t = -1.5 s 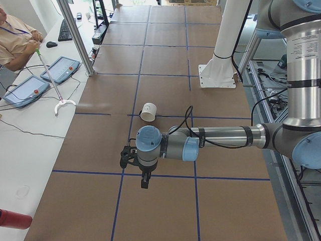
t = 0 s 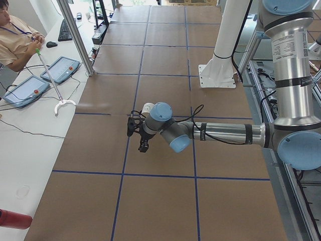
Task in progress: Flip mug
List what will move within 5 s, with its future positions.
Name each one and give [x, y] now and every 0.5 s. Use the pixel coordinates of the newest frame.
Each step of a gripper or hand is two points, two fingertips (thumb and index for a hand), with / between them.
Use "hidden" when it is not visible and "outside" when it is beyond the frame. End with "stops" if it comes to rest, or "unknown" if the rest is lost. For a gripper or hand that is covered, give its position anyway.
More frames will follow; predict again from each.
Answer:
white mug with black handle: [148, 112] [148, 112] [148, 112] [148, 112] [148, 112] [148, 111] [148, 110] [147, 104] [147, 92] [147, 81] [153, 70]
black robot gripper: [142, 152]/[143, 149] [143, 141]/[144, 135] [144, 130]/[145, 120] [145, 121]/[146, 110] [147, 121]/[148, 110] [148, 118]/[148, 110] [148, 115]/[148, 109] [148, 107]/[148, 104] [147, 94]/[147, 91] [147, 80]/[147, 77] [153, 69]/[153, 67]
human hand on the left: [36, 41]/[40, 42] [36, 41]/[40, 42] [37, 41]/[41, 43] [37, 41]/[41, 44] [36, 40]/[39, 42] [25, 34]/[29, 34] [14, 28]/[18, 26] [8, 25]/[11, 22] outside outside outside
human hand on the right: [34, 38]/[39, 41] [36, 36]/[40, 38] [37, 34]/[41, 36] [38, 33]/[43, 34] [39, 32]/[45, 34] [40, 34]/[46, 36] [41, 36]/[47, 38] [42, 37]/[47, 39] [41, 37]/[46, 39] stops

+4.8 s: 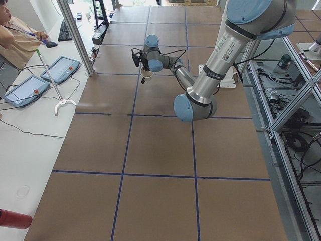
white mug with black handle: [147, 73] [158, 69] [161, 71] stops
black robot gripper: [147, 72]/[147, 69] [157, 68]/[157, 66] [160, 70]/[160, 67] [156, 72]/[156, 69] [150, 75]/[150, 72] [142, 96]/[143, 93] [144, 133]/[144, 129] [145, 169]/[146, 165] [147, 185]/[147, 181] stops
human hand on the left: outside outside outside outside outside outside outside [9, 23]/[11, 19] [8, 24]/[10, 21] [13, 28]/[16, 26] [26, 34]/[29, 33]
human hand on the right: [40, 37]/[44, 40] [39, 37]/[44, 40] [38, 37]/[43, 40] [38, 37]/[43, 40] [39, 37]/[43, 40] [39, 37]/[43, 40] [39, 38]/[43, 40] [39, 38]/[42, 41] [26, 29]/[25, 28] [19, 23]/[16, 21] [29, 30]/[30, 30]

